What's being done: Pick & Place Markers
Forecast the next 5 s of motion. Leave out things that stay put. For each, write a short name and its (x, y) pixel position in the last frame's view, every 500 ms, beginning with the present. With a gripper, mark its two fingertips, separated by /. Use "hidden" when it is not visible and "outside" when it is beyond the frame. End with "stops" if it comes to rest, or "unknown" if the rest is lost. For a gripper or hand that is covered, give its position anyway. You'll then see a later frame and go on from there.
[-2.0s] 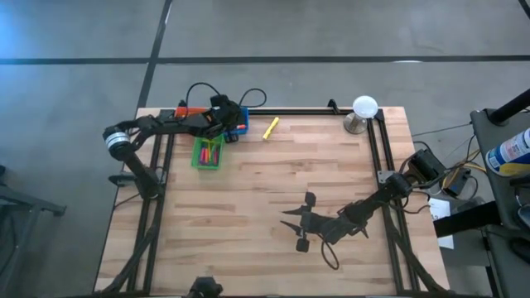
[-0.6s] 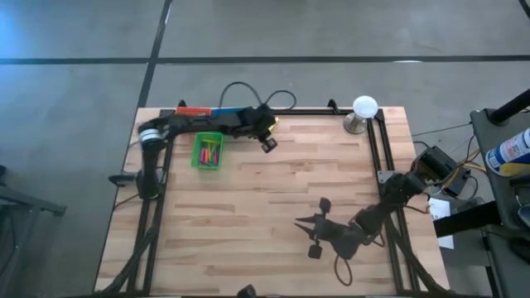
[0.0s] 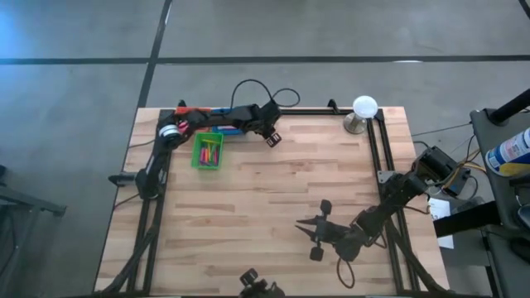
yellow highlighter marker: hidden (271, 127) (268, 127) (255, 120) (224, 113) (198, 116) hidden (193, 118) stops
robot's left gripper: (267, 125)/(270, 129) (268, 127)/(271, 130) (264, 130)/(267, 133) (263, 119)/(264, 121) (209, 114)/(210, 117) (189, 120)/(190, 122) (188, 119)/(188, 122) (185, 116)/(188, 123) (203, 123)/(208, 129) (225, 139)/(225, 139) (219, 147)/(220, 147)
robot's right gripper: (295, 225)/(296, 222) (295, 225)/(296, 222) (295, 225)/(296, 222) (295, 225)/(296, 222) (295, 225)/(296, 222) (295, 225)/(296, 222) (295, 225)/(296, 222) (295, 225)/(296, 222) (294, 225)/(295, 222) (282, 212)/(282, 211) (297, 178)/(297, 178)

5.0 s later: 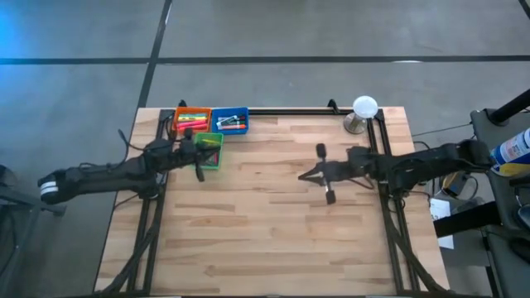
robot's left gripper: (219, 147)/(220, 147) (212, 150)/(212, 150) (207, 156)/(207, 156) stops
robot's right gripper: (297, 178)/(297, 178) (322, 173)/(322, 173) (334, 171)/(334, 171) (341, 164)/(341, 164) (337, 151)/(337, 151) (334, 153)/(334, 153) (332, 157)/(332, 157) stops

